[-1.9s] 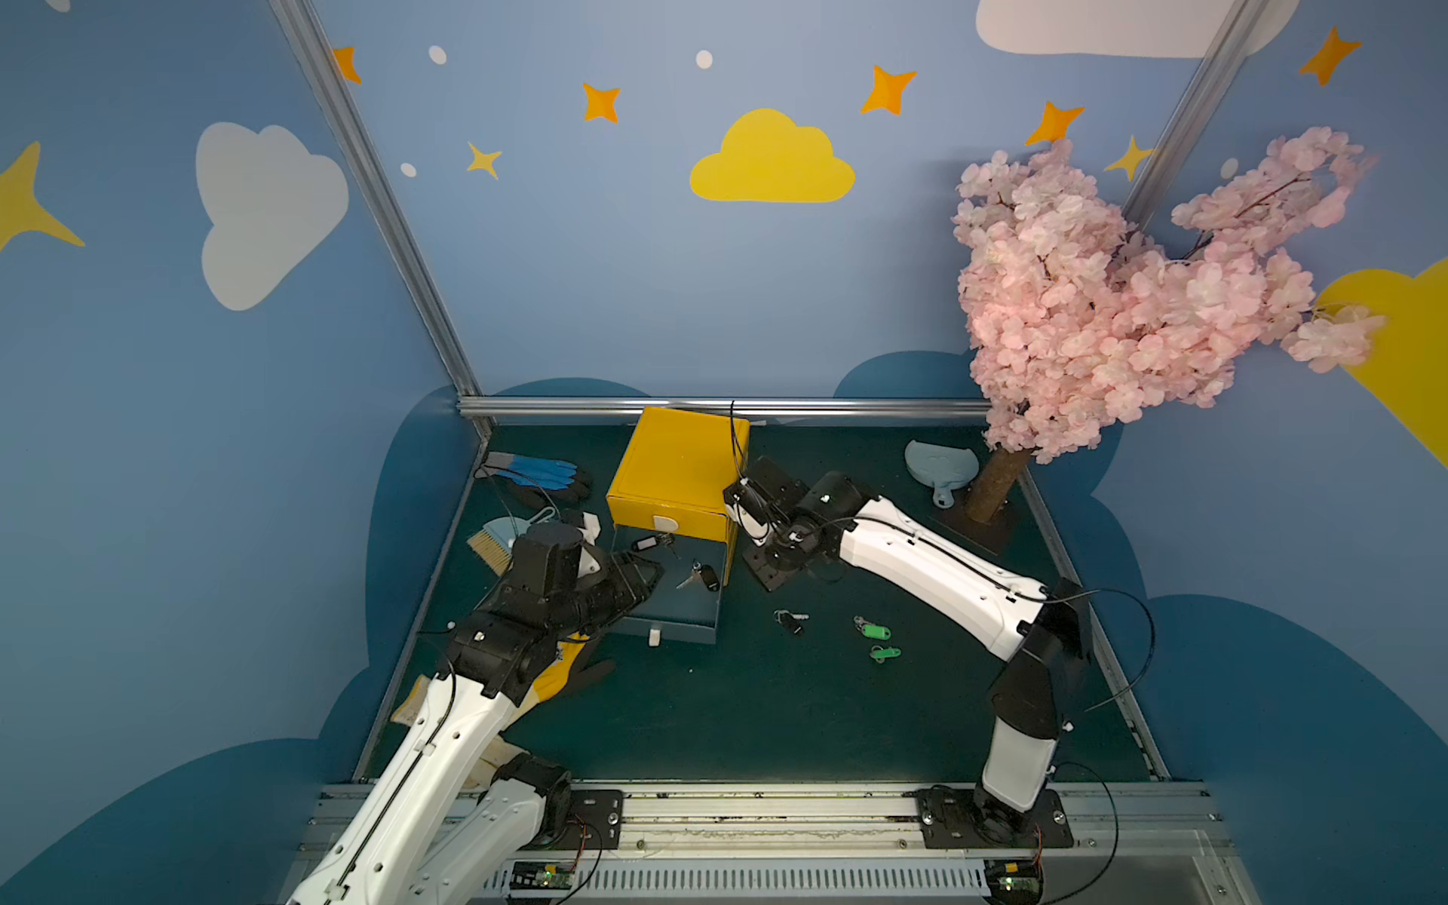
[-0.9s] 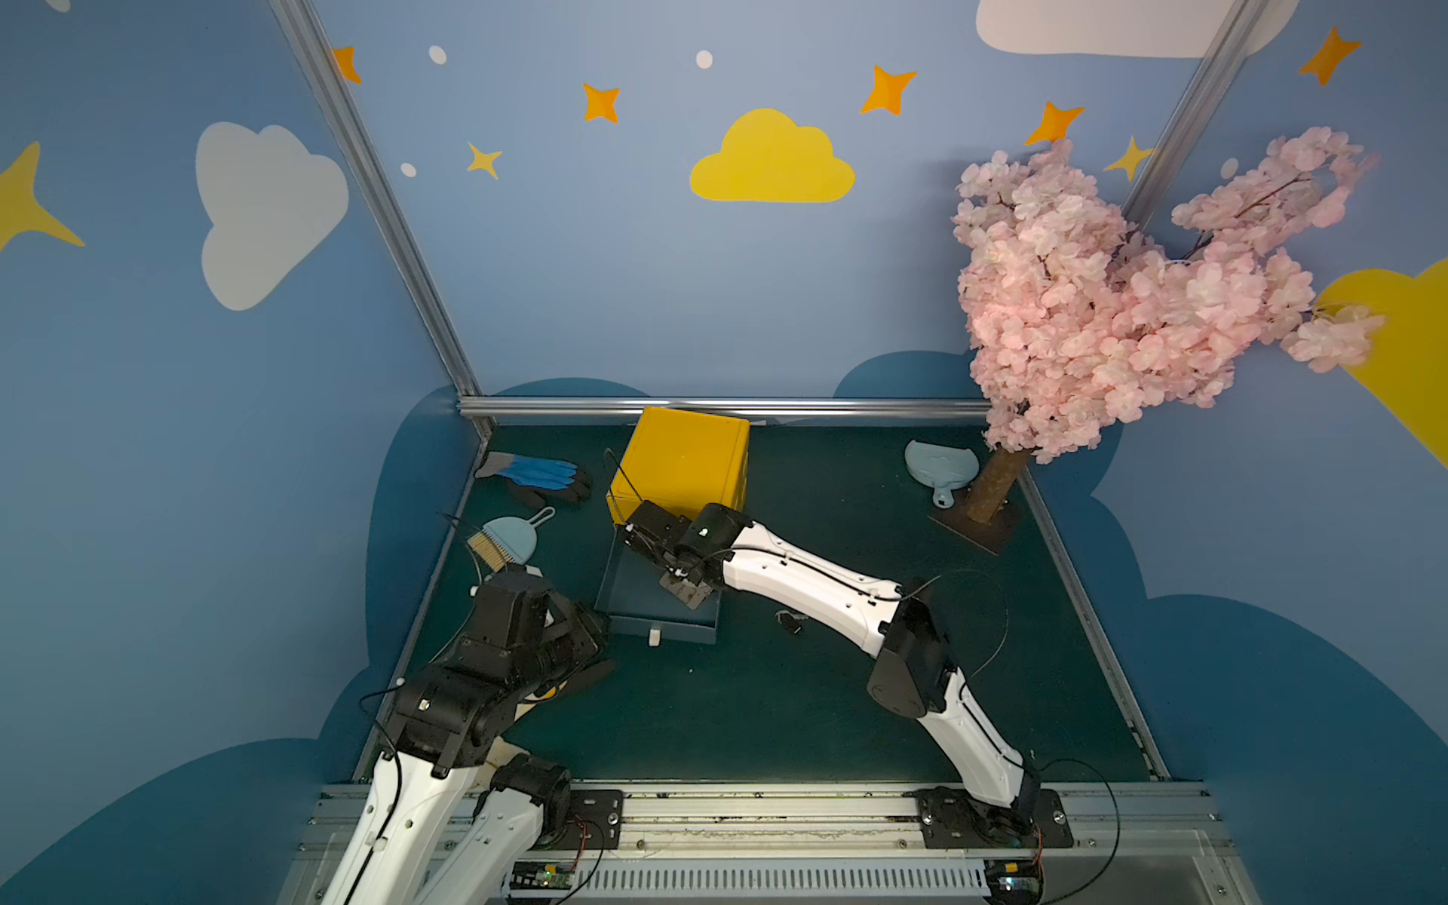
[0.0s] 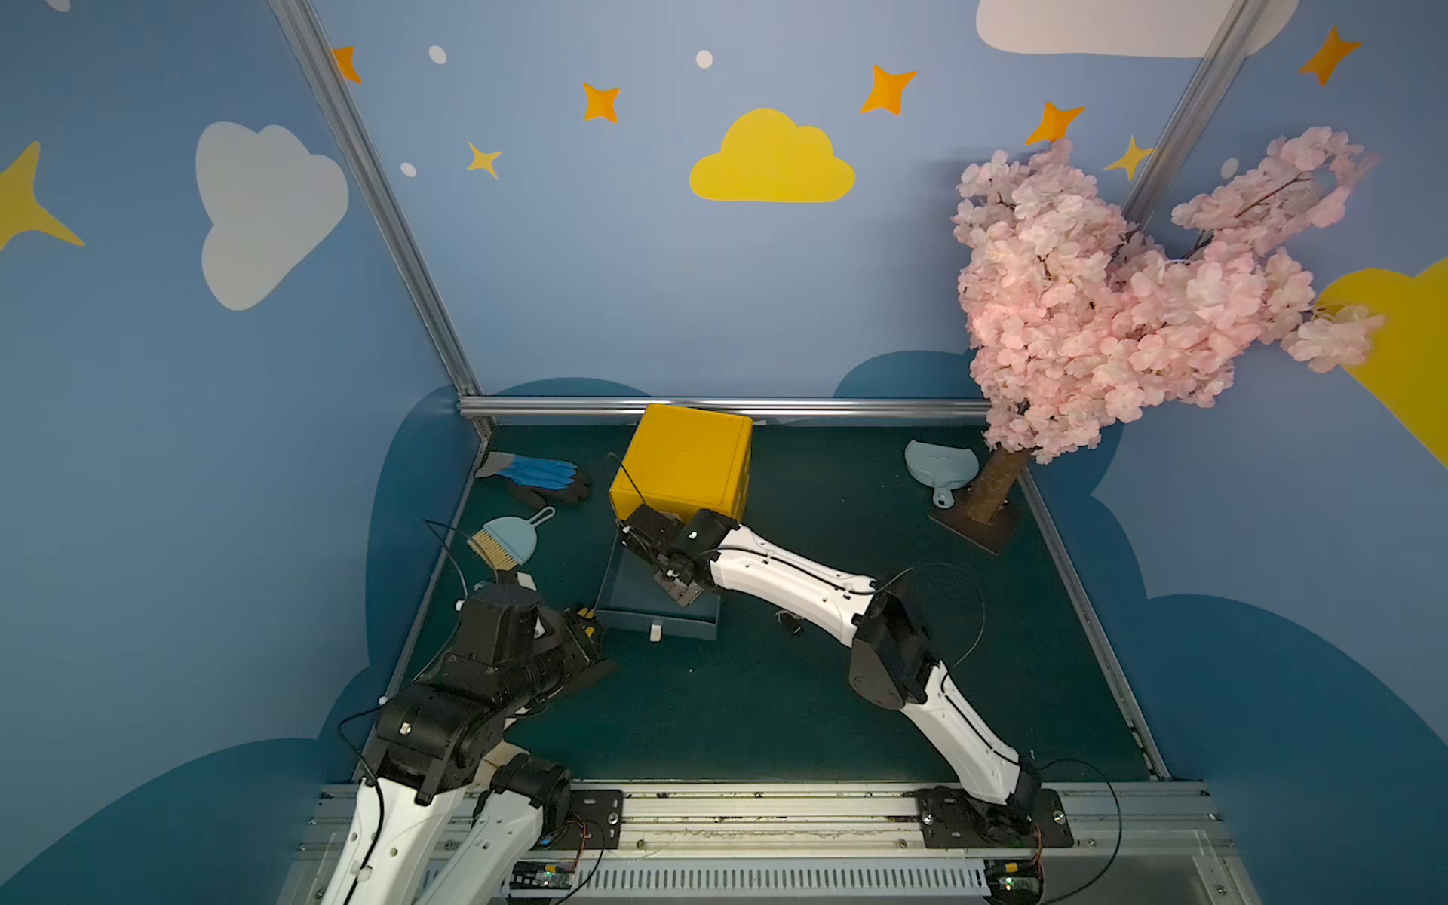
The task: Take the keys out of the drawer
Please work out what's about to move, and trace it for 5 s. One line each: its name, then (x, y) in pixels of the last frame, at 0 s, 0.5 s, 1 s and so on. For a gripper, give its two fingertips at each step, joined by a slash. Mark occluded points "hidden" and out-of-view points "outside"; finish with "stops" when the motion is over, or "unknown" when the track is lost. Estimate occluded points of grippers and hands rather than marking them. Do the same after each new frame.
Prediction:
key with black tag: hidden (704, 586) hidden hidden (699, 600) (698, 602) hidden hidden hidden hidden (785, 609)
robot's left gripper: (575, 644)/(599, 626) (577, 637)/(600, 620) (583, 633)/(605, 615) (583, 632)/(606, 615) (585, 628)/(608, 610) (583, 625)/(608, 608) (586, 621)/(610, 604) (585, 621)/(610, 604) (585, 619)/(610, 602) (603, 595)/(625, 579) (628, 578)/(646, 563)
robot's right gripper: (696, 568)/(696, 567) (691, 556)/(691, 555) (680, 578)/(694, 563) (681, 589)/(685, 586) (683, 579)/(683, 579) (675, 606)/(693, 591) (688, 607)/(693, 603) (699, 590)/(699, 590) (697, 576)/(698, 576) (712, 543)/(712, 542) (778, 583)/(778, 583)

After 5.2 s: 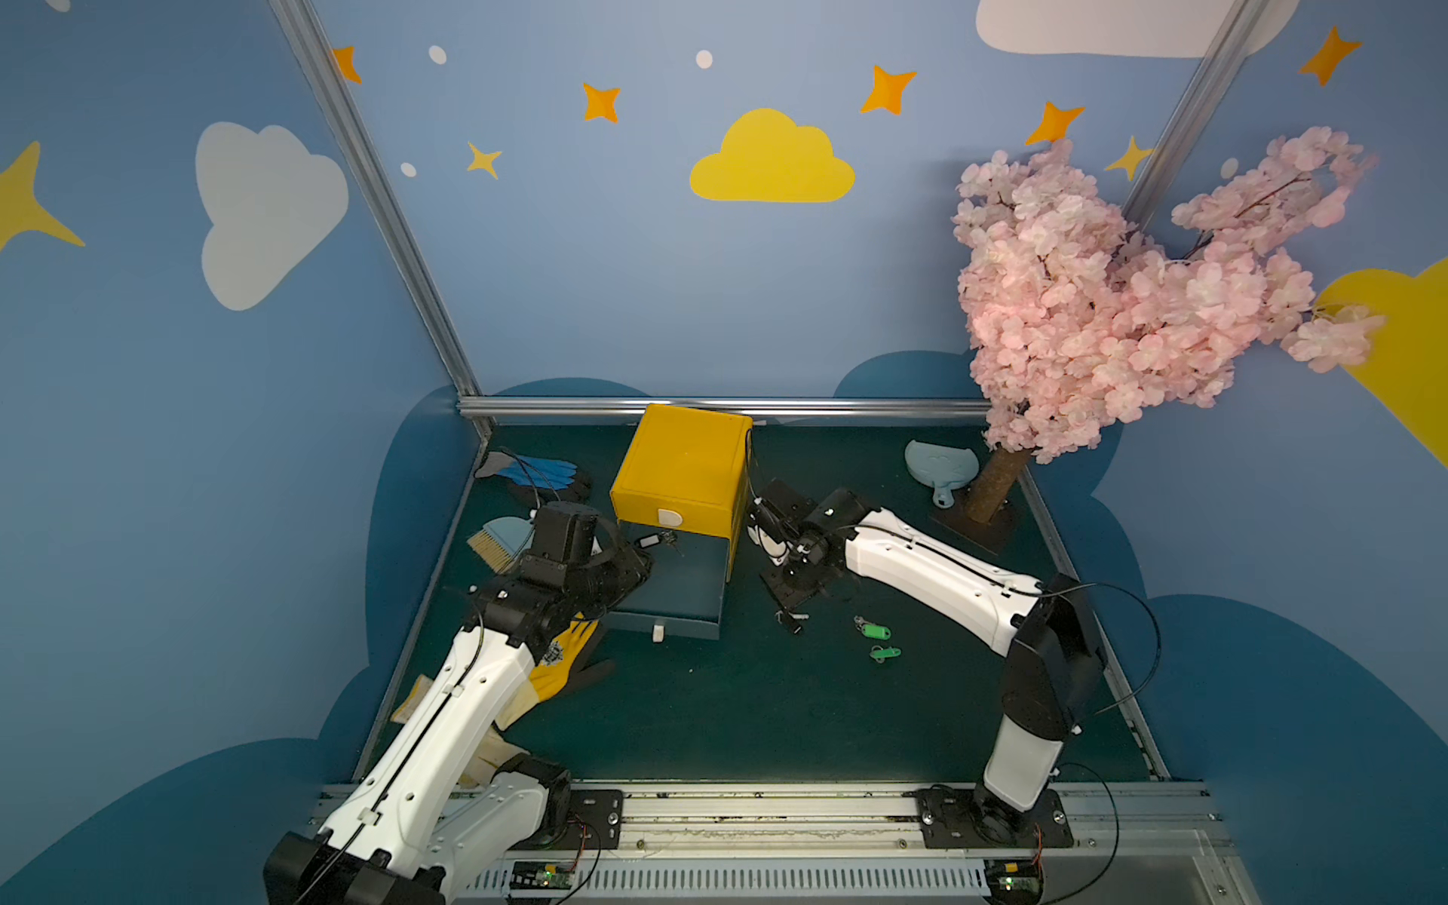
key with black tag: (785, 609) (778, 627) (781, 643) stops
robot's left gripper: (632, 574)/(650, 558) (622, 578)/(643, 559) (604, 602)/(624, 581) (589, 629)/(607, 607) (583, 640)/(601, 619) (574, 653)/(592, 632) (571, 653)/(588, 631) (573, 645)/(590, 623) (580, 641)/(598, 618) (571, 632)/(591, 610) (573, 617)/(593, 596)
robot's right gripper: (788, 591)/(788, 591) (776, 584)/(784, 579) (707, 569)/(713, 560) (660, 542)/(660, 541) (653, 522)/(654, 520) (656, 529)/(657, 528) (664, 559)/(665, 559) (648, 538)/(653, 528) (666, 564)/(672, 550) stops

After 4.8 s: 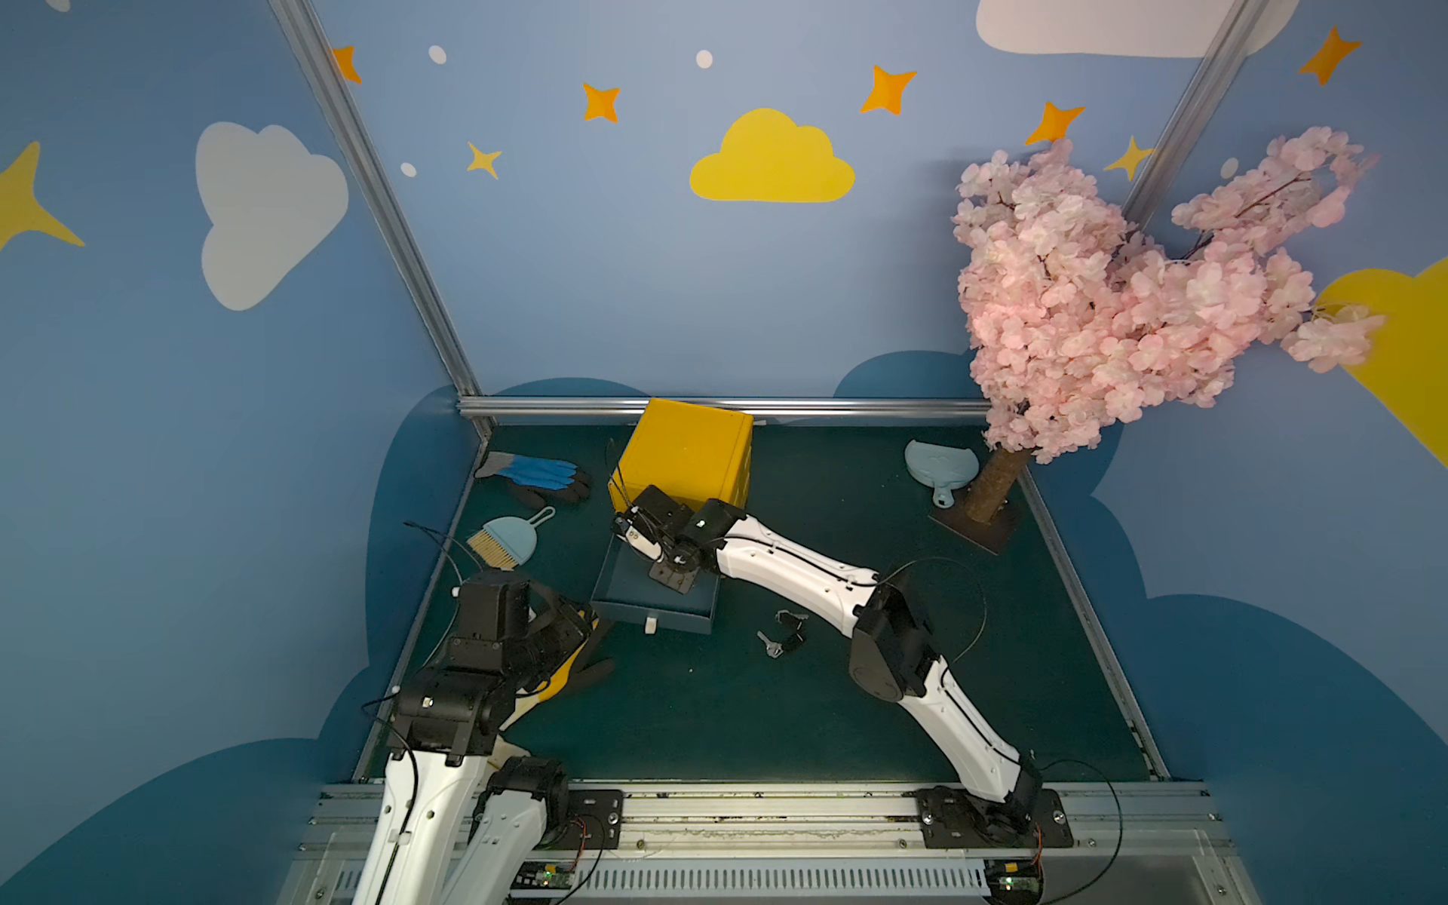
blue drawer: (661, 575) (661, 575) (661, 575) (661, 575) (661, 575) (661, 575) (661, 575) (661, 575) (664, 568) (673, 548) (683, 523)
robot's left gripper: (565, 631)/(587, 609) (584, 593)/(601, 573) (634, 550)/(651, 533) (703, 525)/(722, 513) (734, 529)/(754, 521) (700, 541)/(721, 533) (612, 636)/(631, 626) (612, 660)/(629, 648) (626, 633)/(642, 617) (644, 597)/(658, 581) (653, 567)/(666, 551)
robot's right gripper: (674, 560)/(675, 559) (668, 527)/(669, 527) (715, 560)/(715, 560) (787, 582)/(788, 581) (806, 607)/(806, 606) (778, 576)/(787, 571) (725, 480)/(732, 478) (703, 481)/(707, 481) (713, 481)/(719, 482) stops

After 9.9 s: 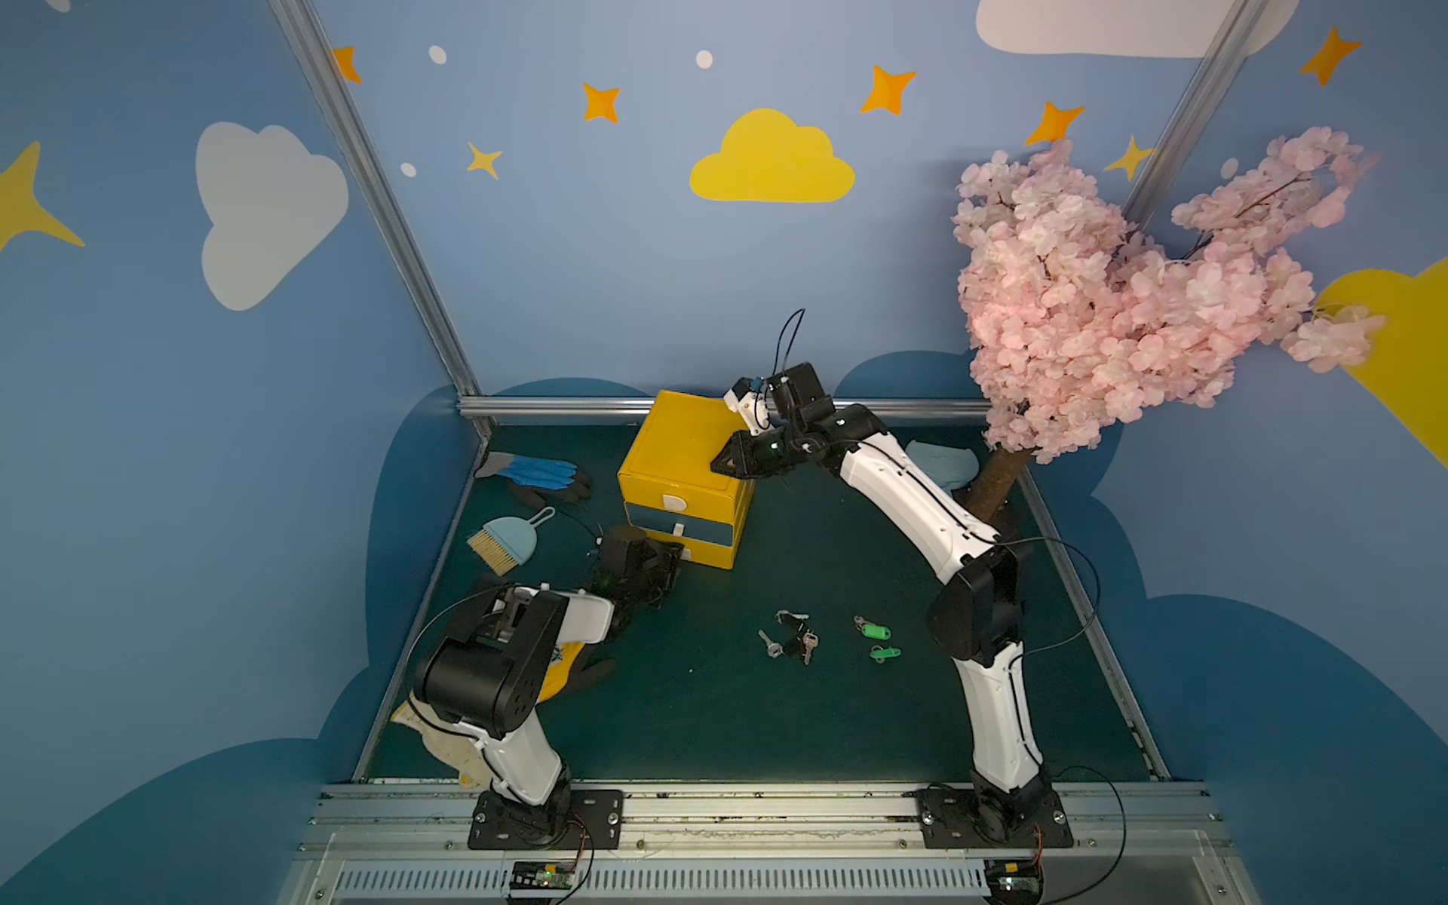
yellow drawer: (690, 518) (688, 525) (683, 541) (683, 557) (675, 581) stops
keys with red tags: hidden (710, 536) (706, 552) (704, 568) (696, 595) stops
robot's left gripper: (675, 565)/(679, 546) (670, 575)/(675, 555) (665, 595)/(669, 575) (665, 621)/(669, 599) (655, 646)/(658, 624) (636, 646)/(643, 622) (600, 616)/(611, 594) (572, 609)/(592, 588) (564, 628)/(586, 610) stops
robot's right gripper: (714, 466)/(722, 466) (717, 465)/(724, 465) (728, 457)/(735, 458) (733, 454)/(739, 456) (735, 455)/(742, 456) (730, 445)/(739, 445) (678, 515)/(686, 509) (675, 574)/(684, 564) (688, 591)/(699, 578) (690, 598)/(701, 584) (694, 596)/(698, 590)

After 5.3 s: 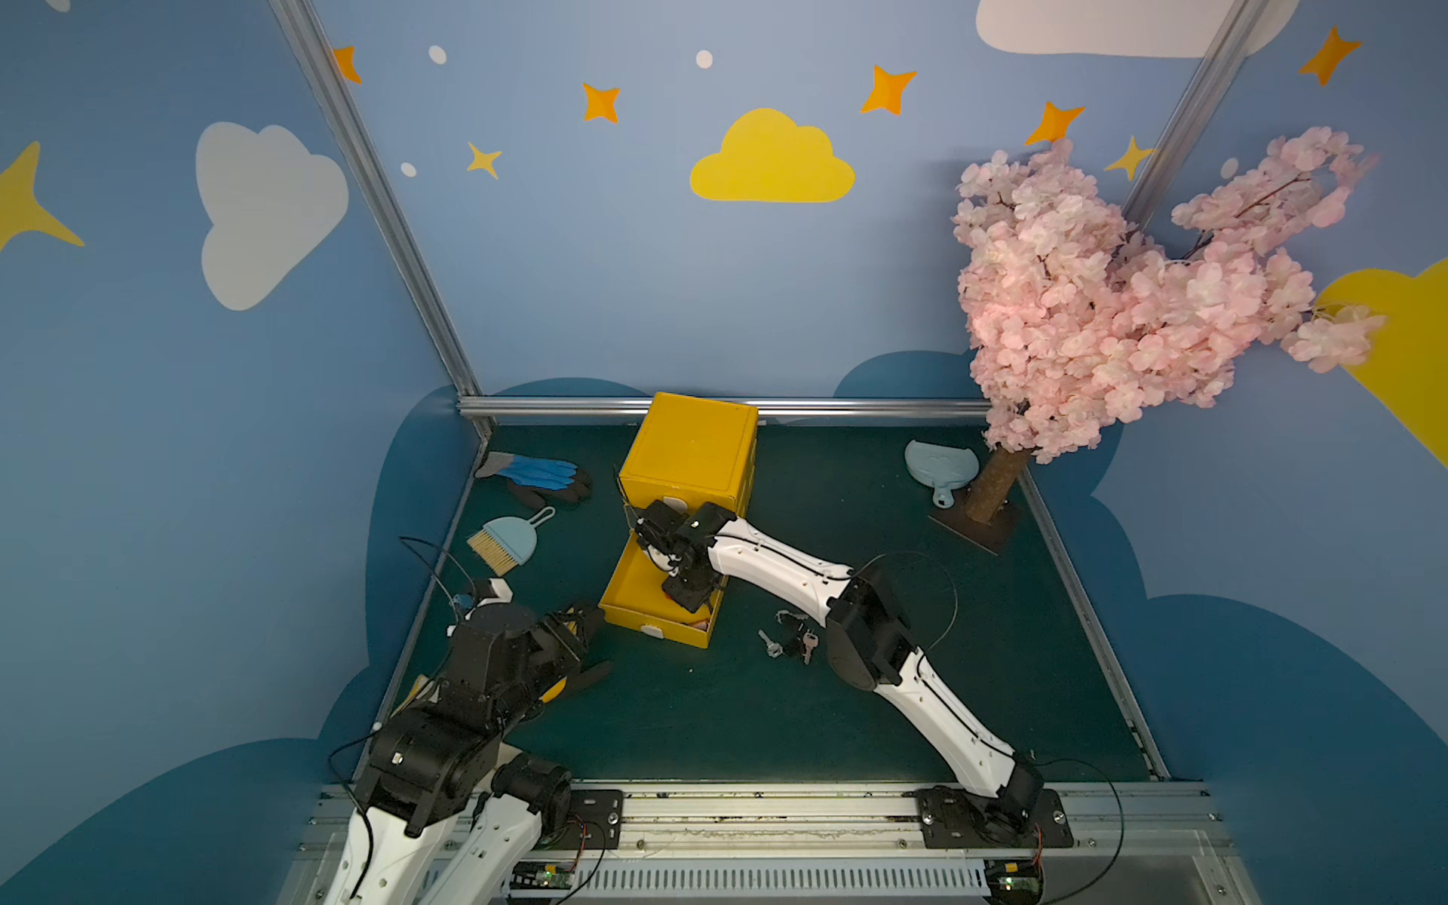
robot's right gripper: (695, 591)/(695, 591) (692, 588)/(692, 588) (675, 577)/(686, 563) (684, 591)/(698, 574) (687, 591)/(695, 582) (692, 585)/(692, 585) (680, 571)/(680, 571) (680, 586)/(693, 574) (683, 589)/(698, 570) (692, 603)/(708, 584) (695, 596)/(697, 593)

